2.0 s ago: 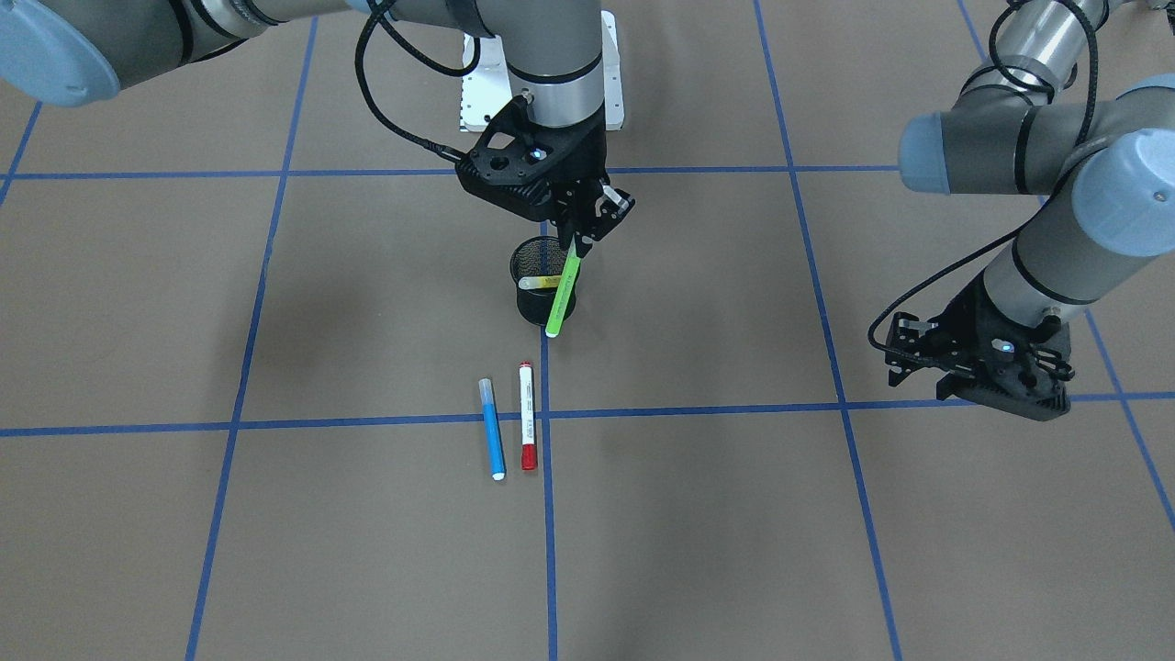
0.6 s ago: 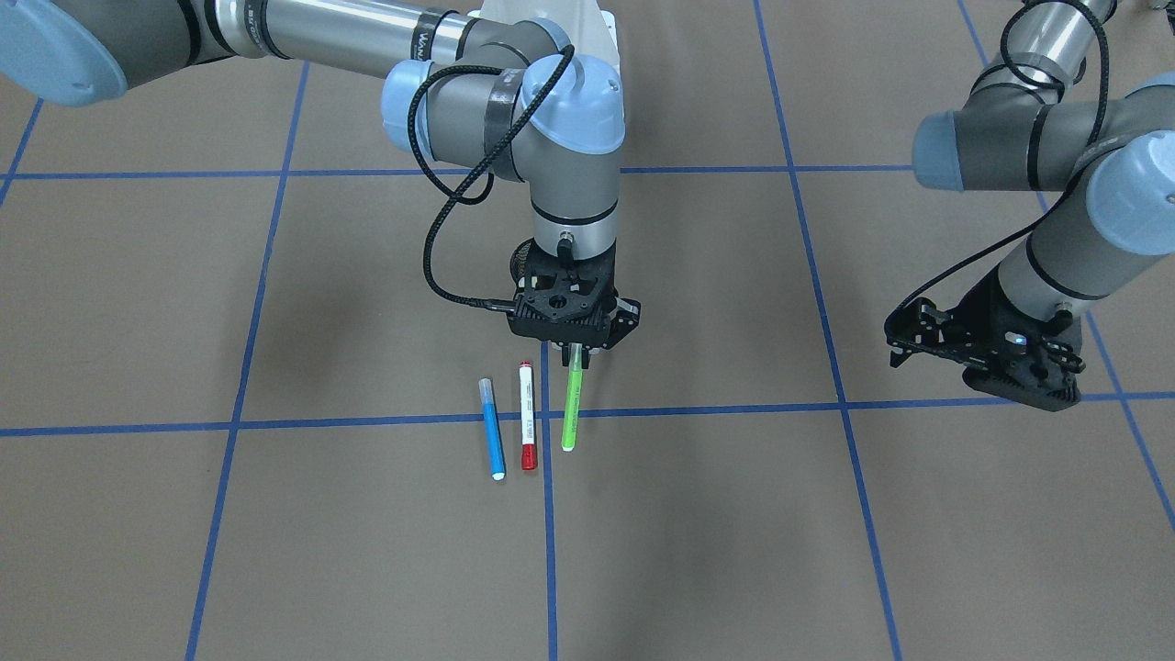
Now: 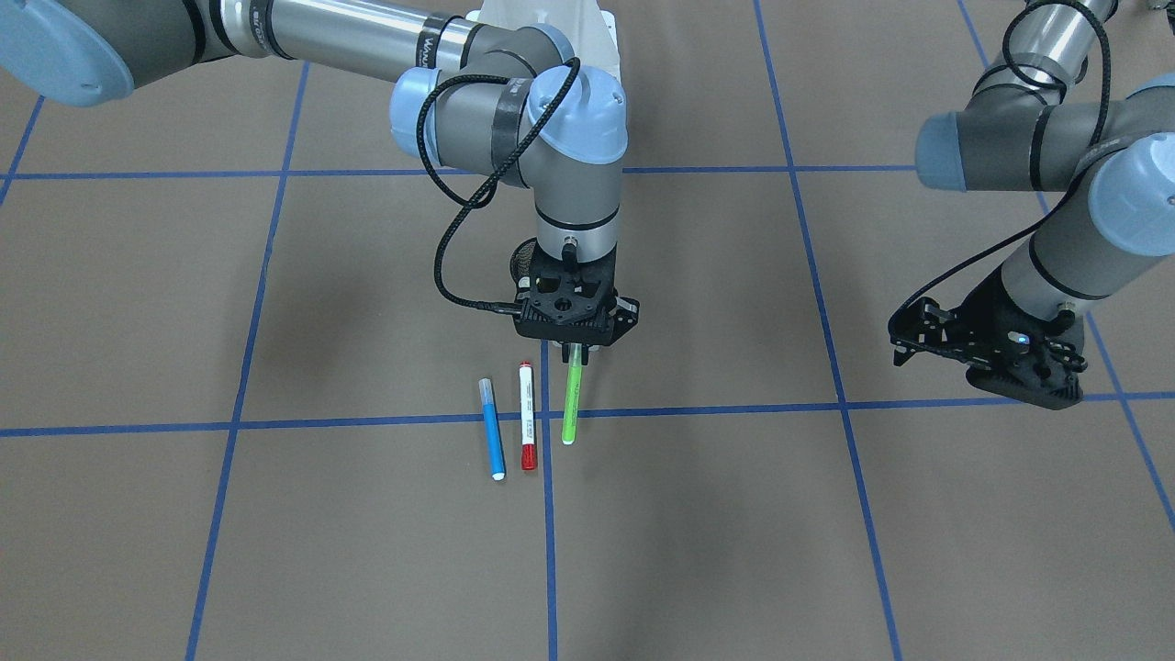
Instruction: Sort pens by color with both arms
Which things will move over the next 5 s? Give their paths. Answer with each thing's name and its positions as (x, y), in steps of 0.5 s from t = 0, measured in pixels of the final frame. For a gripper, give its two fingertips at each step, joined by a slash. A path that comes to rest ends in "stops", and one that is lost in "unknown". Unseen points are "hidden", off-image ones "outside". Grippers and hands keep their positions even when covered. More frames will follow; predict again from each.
robot's left gripper: (975, 382)/(899, 360) (976, 382)/(900, 360) (971, 382)/(895, 361) (943, 378)/(866, 360) (849, 344)/(776, 329) (718, 308)/(646, 292) (630, 297)/(560, 276) (584, 286)/(520, 266) (554, 289)/(501, 272) (545, 292)/(501, 278) (548, 301)/(507, 289)
robot's right gripper: (582, 361)/(567, 359) (584, 361)/(555, 358) (607, 346)/(538, 341) (520, 335)/(438, 334) (404, 331)/(317, 338) (321, 348)/(230, 357) (294, 353)/(203, 363) (291, 355)/(200, 365) (256, 363)/(165, 375) (244, 368)/(153, 380) (244, 377)/(154, 389)

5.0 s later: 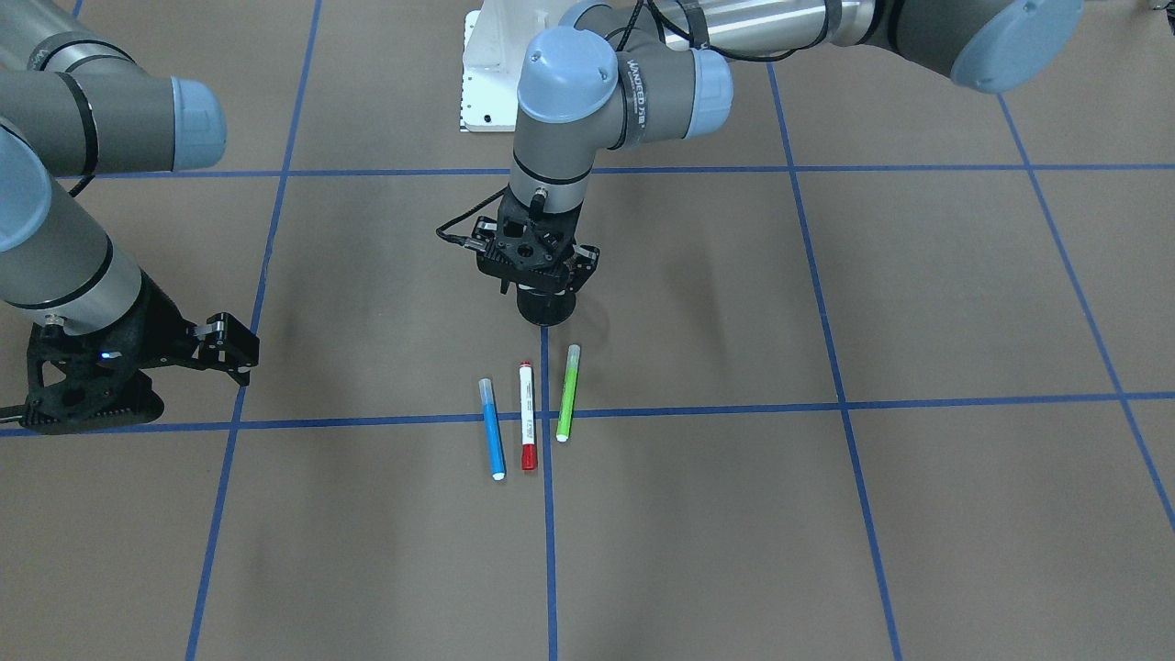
yellow pen: hidden hidden hidden hidden (543, 283) (543, 284) (543, 284) (544, 285) (545, 286) (542, 265) (545, 249)
robot's left gripper: (548, 301)/(508, 290) (552, 305)/(512, 294) (550, 301)/(510, 289) (550, 296)/(511, 284) (555, 292)/(515, 281) (559, 294)/(520, 283) (556, 294)/(524, 286) (553, 296)/(533, 290) (551, 296)/(540, 293) (548, 276)/(537, 272) (545, 260)/(532, 256)

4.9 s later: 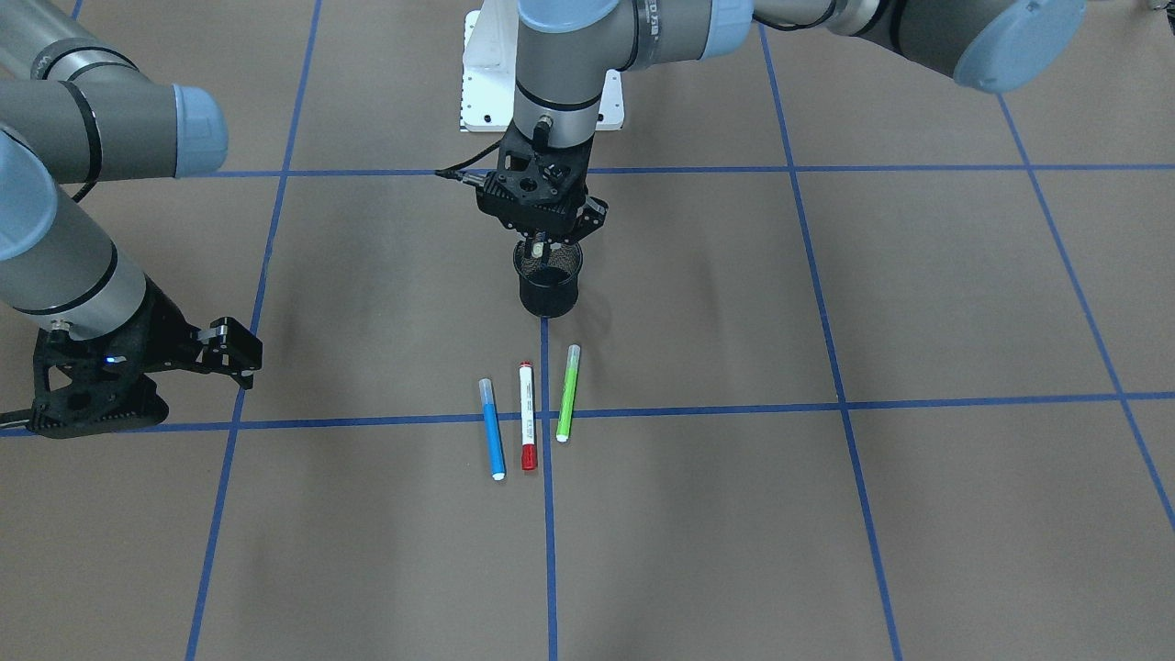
yellow pen: (540, 246) (563, 259) (587, 272) hidden hidden hidden hidden hidden hidden hidden (675, 377)
robot's left gripper: (545, 259)/(533, 256) (560, 272)/(546, 268) (612, 328)/(598, 324) (649, 399)/(635, 396) (641, 413)/(627, 412) (636, 406)/(623, 406) (623, 394)/(610, 394) (612, 384)/(600, 383) (615, 379)/(591, 378) (646, 384)/(608, 381) (851, 373)/(778, 360)
robot's right gripper: (247, 382)/(158, 394) (247, 381)/(158, 393) (248, 380)/(158, 393) (250, 378)/(161, 391) (255, 377)/(166, 390) (257, 377)/(168, 390) (258, 377)/(169, 390) (259, 377)/(170, 391) (261, 377)/(173, 391) (261, 377)/(172, 390) (201, 403)/(114, 421)

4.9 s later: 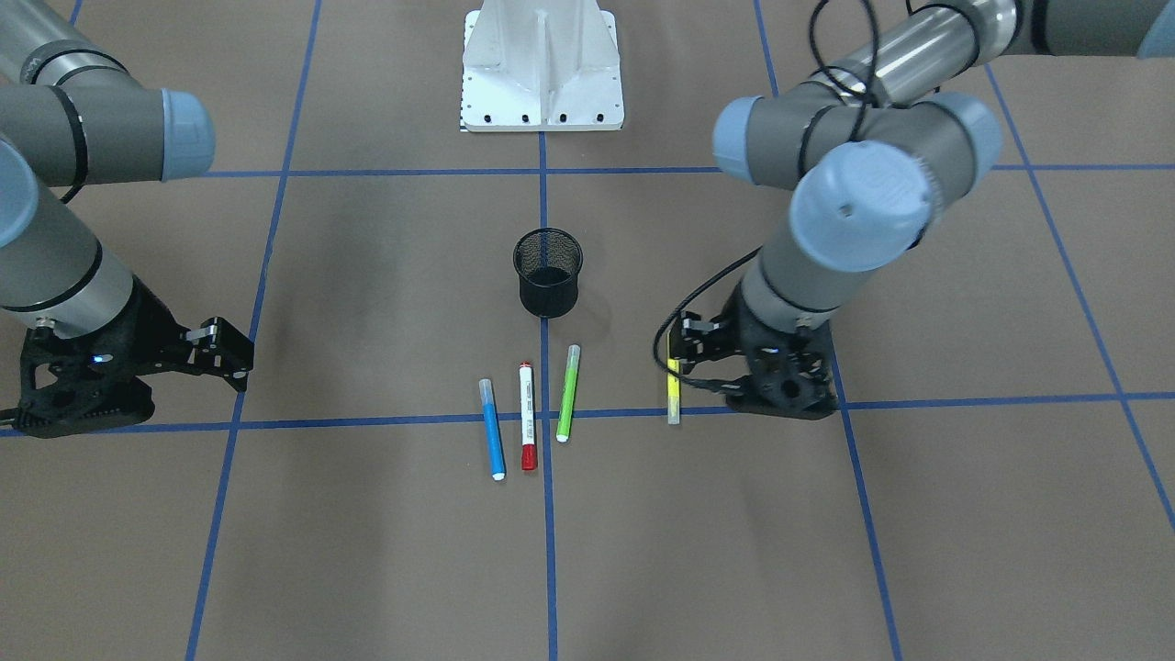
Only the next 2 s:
robot's left gripper: (805, 373)/(736, 363) (1023, 380)/(942, 356) outside/(1137, 316) outside outside
robot's right gripper: (221, 394)/(134, 410) (91, 430)/(1, 456) outside outside outside

